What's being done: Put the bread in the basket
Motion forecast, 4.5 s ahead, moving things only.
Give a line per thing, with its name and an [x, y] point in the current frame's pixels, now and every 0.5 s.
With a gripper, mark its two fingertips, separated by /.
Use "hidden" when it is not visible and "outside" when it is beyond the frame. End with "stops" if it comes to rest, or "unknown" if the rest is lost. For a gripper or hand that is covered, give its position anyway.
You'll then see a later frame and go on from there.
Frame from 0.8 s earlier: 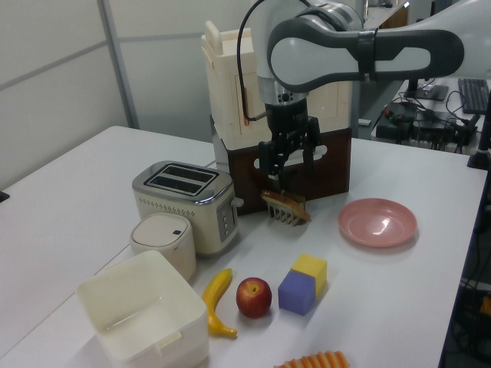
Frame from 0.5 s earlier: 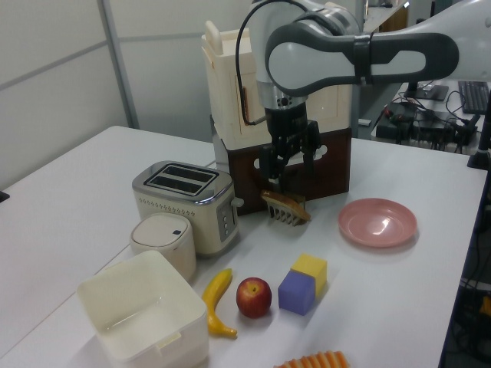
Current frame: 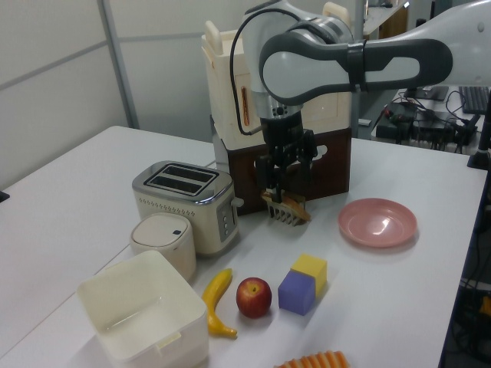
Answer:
orange striped bread roll: [314, 366] [314, 366] [314, 366] [314, 366] [313, 365] [304, 346] [272, 328] hidden hidden hidden
gripper: [306, 181]/[278, 201] [308, 227]/[291, 253] [310, 258]/[309, 286] [309, 307]/[319, 340] [306, 347]/outside [307, 353]/outside [277, 323]/[277, 334] [254, 366]/outside [253, 314]/[226, 355] [294, 199]/[267, 224]

